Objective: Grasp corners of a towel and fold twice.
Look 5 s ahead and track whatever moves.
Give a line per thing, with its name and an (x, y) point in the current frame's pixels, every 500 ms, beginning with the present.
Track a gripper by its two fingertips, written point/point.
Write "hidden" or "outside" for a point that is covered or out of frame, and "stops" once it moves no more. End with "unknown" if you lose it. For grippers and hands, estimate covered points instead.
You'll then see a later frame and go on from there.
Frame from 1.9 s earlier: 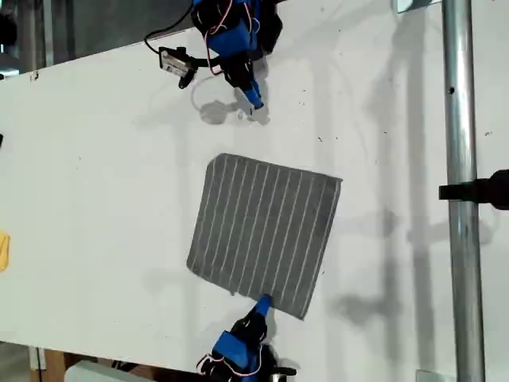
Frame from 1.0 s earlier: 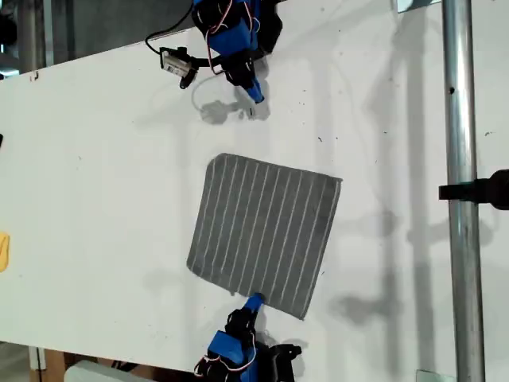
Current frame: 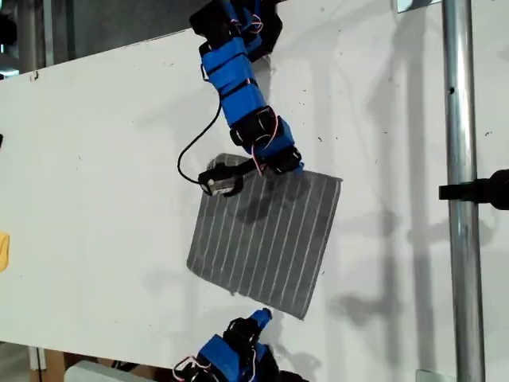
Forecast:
grey striped towel: (265, 232) (265, 232) (265, 232) (265, 232) (265, 232) (265, 232) (262, 226) (261, 224) stops
robot's left gripper: (270, 307)/(270, 307) (294, 313)/(289, 320) (296, 314)/(292, 320) (297, 313)/(293, 319) (297, 313)/(293, 319) (296, 314)/(292, 320) (294, 316)/(290, 322) (294, 316)/(290, 321) (285, 304)/(284, 307) (302, 284)/(290, 295) (307, 286)/(296, 297)
robot's right gripper: (293, 164)/(293, 164) (318, 181)/(328, 192) (316, 174)/(326, 185) (312, 173)/(322, 186) (319, 185)/(328, 197) (309, 173)/(317, 182) (308, 151)/(316, 163) (310, 151)/(310, 152) stops

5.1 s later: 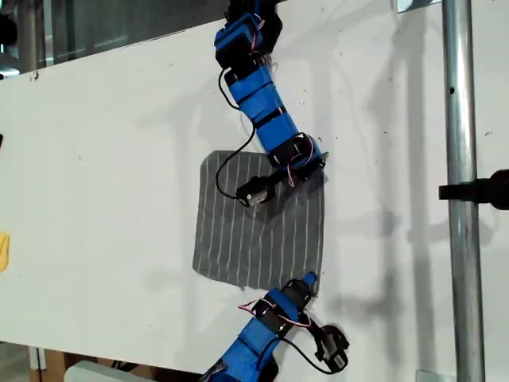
grey striped towel: (260, 222) (269, 221) (272, 221) (252, 223) (257, 224) stops
robot's left gripper: (309, 284)/(300, 294) (320, 284)/(320, 284) (289, 282)/(289, 283) (227, 272)/(227, 273) (253, 279)/(253, 279) (263, 284)/(263, 285) (280, 286)/(280, 286) (268, 300)/(267, 313) (254, 306)/(254, 307) (274, 316)/(274, 316) (274, 313)/(274, 313)
robot's right gripper: (310, 154)/(310, 155) (318, 155)/(319, 156) (290, 149)/(290, 149) (226, 157)/(226, 157) (264, 161)/(265, 161) (257, 158)/(257, 159) (252, 157)/(252, 157) (248, 152)/(257, 165) (229, 102)/(231, 120) (245, 109)/(244, 127) (250, 146)/(250, 166)

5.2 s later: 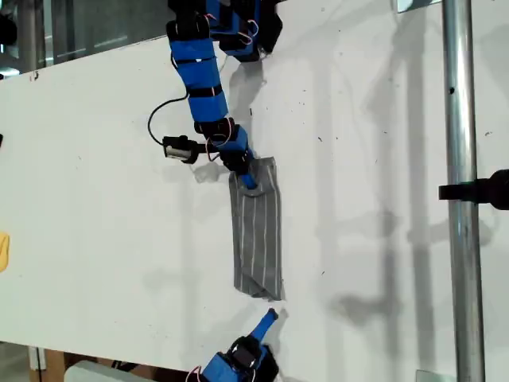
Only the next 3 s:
grey striped towel: (256, 228) (253, 188) (252, 154) (253, 153) (251, 160) stops
robot's left gripper: (275, 314)/(274, 314) (277, 316)/(277, 315) (278, 315)/(278, 315) (278, 314)/(278, 314) (279, 313)/(279, 313) (276, 301)/(276, 301) (268, 295)/(268, 295)
robot's right gripper: (250, 161)/(249, 180) (252, 169)/(252, 170) (234, 90)/(234, 91) (244, 151)/(244, 152) (210, 170)/(209, 180) (236, 103)/(236, 103) (248, 97)/(248, 98)

